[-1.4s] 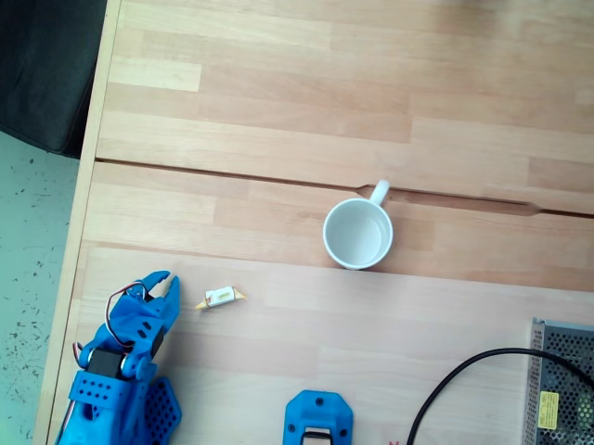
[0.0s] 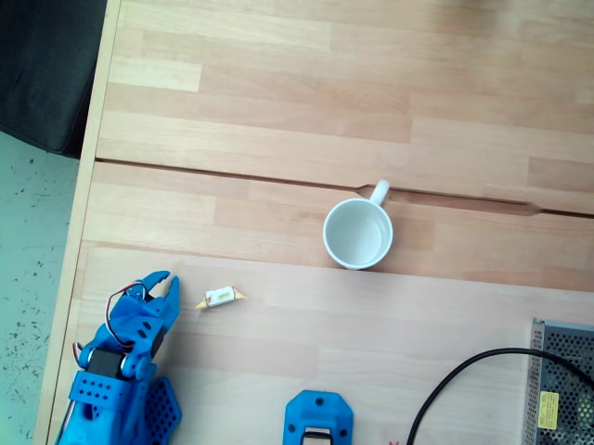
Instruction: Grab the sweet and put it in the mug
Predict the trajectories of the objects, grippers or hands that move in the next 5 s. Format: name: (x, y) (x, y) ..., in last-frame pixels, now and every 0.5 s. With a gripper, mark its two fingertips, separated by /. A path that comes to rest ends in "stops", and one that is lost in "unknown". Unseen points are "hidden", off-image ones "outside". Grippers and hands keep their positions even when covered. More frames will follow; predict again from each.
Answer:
white and gold wrapped sweet: (221, 297) (221, 297) (221, 297) (221, 297) (221, 297) (221, 297) (221, 297) (221, 297) (226, 303) (247, 282) (271, 255)
gripper: (175, 277)/(172, 275) (171, 261)/(168, 259) (159, 283)/(156, 281) (159, 283)/(142, 268) (188, 300)/(165, 268) (215, 305)/(194, 273) (216, 317)/(199, 283) (228, 310)/(212, 277) (229, 310)/(224, 301) (246, 283)/(242, 275) (264, 252)/(260, 244)

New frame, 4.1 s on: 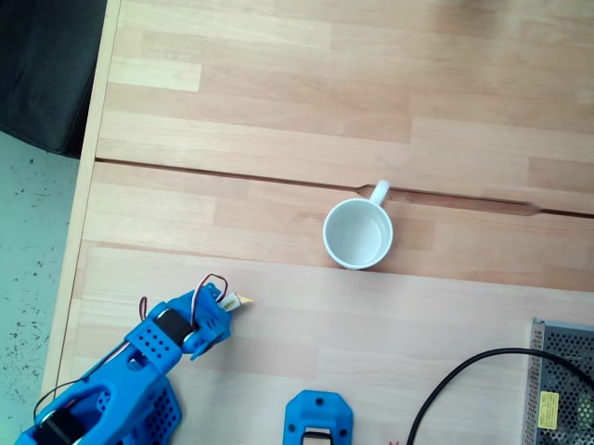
white and gold wrapped sweet: (227, 304) (251, 277) (275, 249) (301, 242) (326, 240) (351, 239) (352, 235) stops
gripper: (228, 310)/(225, 303) (250, 274)/(246, 267) (271, 247)/(267, 238) (333, 246)/(331, 237) (354, 251)/(352, 242) (357, 249)/(355, 236) (357, 249)/(354, 230) (266, 245)/(265, 242) (169, 266)/(167, 263) (151, 268)/(149, 267) (153, 274)/(150, 272)

